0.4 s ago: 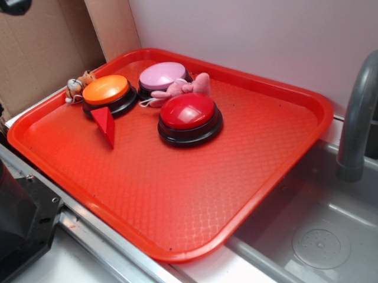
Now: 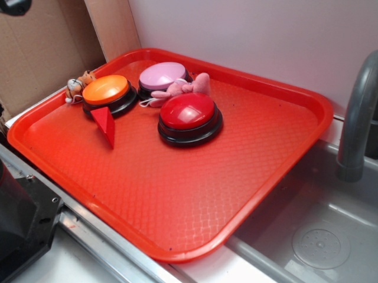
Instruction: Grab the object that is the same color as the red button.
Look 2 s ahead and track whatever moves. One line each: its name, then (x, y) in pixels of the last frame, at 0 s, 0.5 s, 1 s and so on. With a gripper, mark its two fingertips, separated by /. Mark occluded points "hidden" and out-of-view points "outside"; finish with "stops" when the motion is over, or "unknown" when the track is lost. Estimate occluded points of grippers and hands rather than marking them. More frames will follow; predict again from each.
robot's right gripper: outside/(19, 16) (23, 48)/(69, 51) (60, 102)/(109, 99) (78, 129)/(122, 123) (92, 136)/(128, 130)

